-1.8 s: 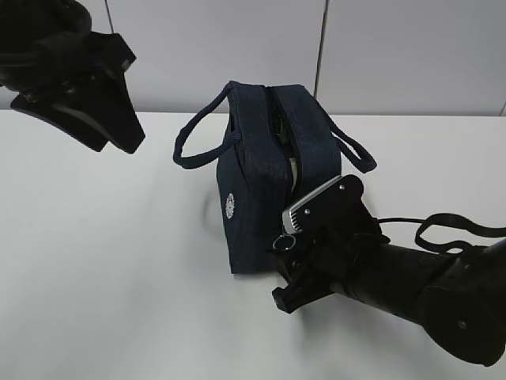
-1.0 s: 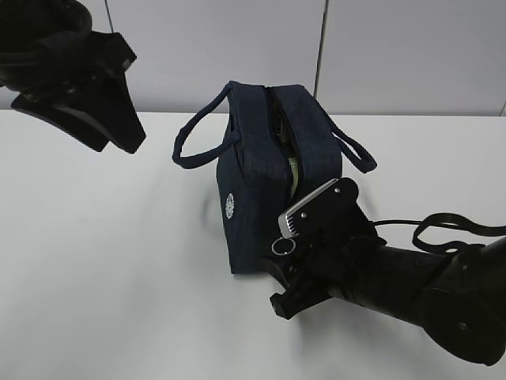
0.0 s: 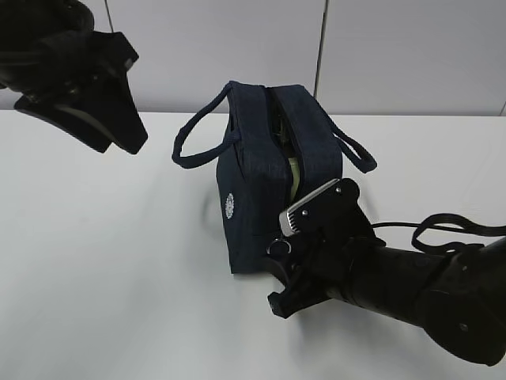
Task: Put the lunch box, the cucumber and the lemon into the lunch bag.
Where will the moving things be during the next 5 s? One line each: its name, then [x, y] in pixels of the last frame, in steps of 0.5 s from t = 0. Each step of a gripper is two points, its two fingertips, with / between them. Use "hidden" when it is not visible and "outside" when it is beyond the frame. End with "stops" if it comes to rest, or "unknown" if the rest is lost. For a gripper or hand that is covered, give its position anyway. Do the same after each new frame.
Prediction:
robot's left gripper: [110, 142]/[135, 142] [110, 142]/[135, 142] [114, 142]/[139, 141] [117, 142]/[142, 141] [121, 142]/[146, 140] [122, 142]/[147, 140] [126, 142]/[149, 140] [130, 142]/[154, 139] stops
robot's right gripper: [271, 260]/[291, 246] [264, 263]/[284, 249] [260, 263]/[279, 248] [269, 255]/[289, 244] [267, 252]/[287, 241] [268, 256]/[288, 246] [267, 255]/[287, 244] [266, 254]/[286, 243] [262, 254]/[282, 244] [265, 252]/[279, 245] [266, 252]/[278, 245]

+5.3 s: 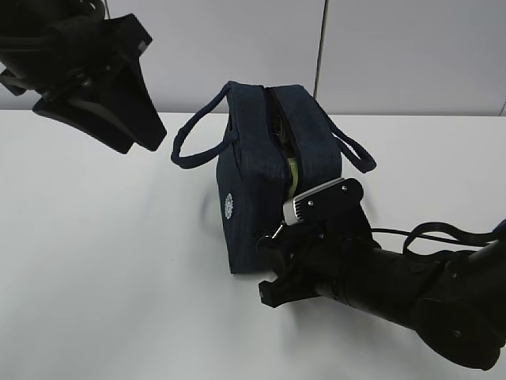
robot's right gripper: [266, 251]/[277, 246] [271, 249]/[273, 247] [278, 251]/[281, 249] [282, 257]/[282, 257] [283, 260]/[283, 260] [284, 259]/[287, 257] [285, 259]/[297, 253] [280, 253]/[294, 246] [282, 262]/[296, 256] [279, 259]/[294, 252] [277, 253]/[291, 246]

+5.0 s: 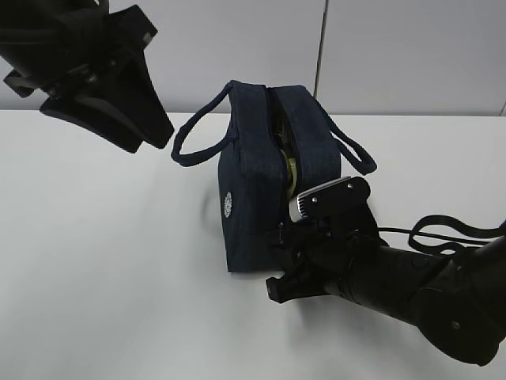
robot's left gripper: [140, 141]/[161, 136] [140, 140]/[161, 136] [135, 145]/[155, 142] [138, 167]/[158, 166] [141, 184]/[160, 185] [142, 186]/[161, 187] [142, 186]/[161, 187] [159, 196]/[181, 199] [162, 193]/[184, 196] [193, 206]/[227, 210] [224, 202]/[259, 210]
robot's right gripper: [277, 253]/[291, 246] [281, 250]/[288, 247] [285, 248]/[285, 248] [288, 238]/[288, 238] [294, 228]/[294, 228] [296, 211]/[296, 211] [287, 178]/[287, 178] [282, 160]/[282, 160] [297, 157]/[297, 157] stops

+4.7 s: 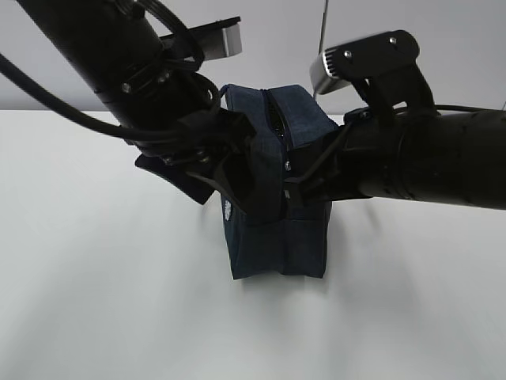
robot's left gripper: [216, 198]/[252, 204] [234, 196]/[264, 202] [248, 198]/[249, 198] [247, 196]/[248, 197] [246, 196]/[247, 197] [246, 196]/[247, 196] [246, 196]/[246, 196] [245, 193]/[245, 193] stops
robot's right gripper: [297, 158]/[297, 158] [297, 158]/[297, 158] [297, 162]/[297, 162] [304, 159]/[304, 159] [290, 141]/[290, 141] [310, 115]/[310, 115] [291, 92]/[291, 92] [310, 83]/[310, 83] [304, 71]/[304, 71] [313, 50]/[313, 50] [305, 47]/[305, 47]

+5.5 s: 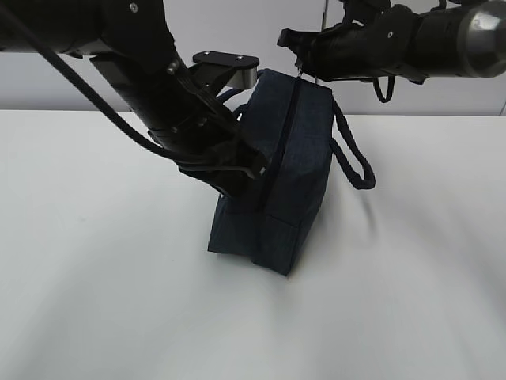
navy lunch bag: [274, 169] [273, 172] [272, 173] [271, 174] [268, 175] [268, 173] [273, 168] [282, 175] [292, 184] [287, 187] [282, 186]
robot's left gripper: [242, 192]/[243, 192] [228, 201]/[250, 210] [213, 119]/[244, 122] [224, 90]/[252, 90] [243, 115]/[263, 114] [256, 114]/[256, 114] [271, 107]/[271, 107] [298, 117]/[299, 117] [300, 120]/[301, 120] [276, 109]/[302, 109] [259, 99]/[284, 94]
robot's right gripper: [307, 62]/[307, 62] [301, 56]/[301, 56] [299, 59]/[299, 59] [298, 63]/[298, 63] [297, 64]/[297, 64] [297, 65]/[297, 65] [306, 60]/[306, 60] [312, 83]/[312, 83] [319, 89]/[319, 89] [319, 95]/[319, 95] [319, 97]/[319, 97]

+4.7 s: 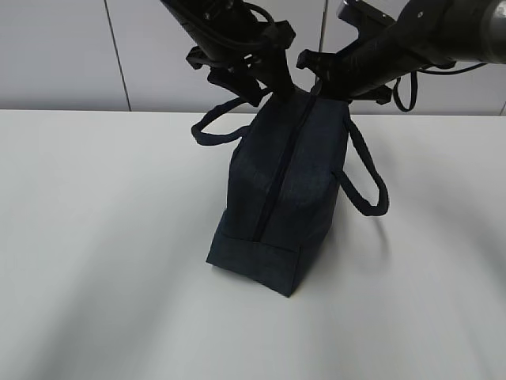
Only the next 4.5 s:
navy lunch bag: [283, 187] [280, 186] [271, 188] [271, 188] [270, 188] [269, 189] [269, 190] [269, 190] [269, 189] [265, 191]
robot's left gripper: [266, 101]/[291, 98] [261, 107]/[284, 103] [270, 121]/[270, 121] [272, 122]/[272, 122] [270, 122]/[271, 122] [270, 123]/[270, 123] [270, 123]/[270, 123] [269, 123]/[270, 123] [269, 123]/[269, 123] [261, 125]/[262, 125]
robot's right gripper: [319, 96]/[319, 96] [319, 96]/[319, 96] [320, 90]/[320, 90] [317, 107]/[317, 107] [309, 123]/[309, 123] [308, 129]/[308, 129] [308, 131]/[308, 131] [305, 131]/[309, 133] [299, 115]/[318, 125] [314, 77]/[336, 83]

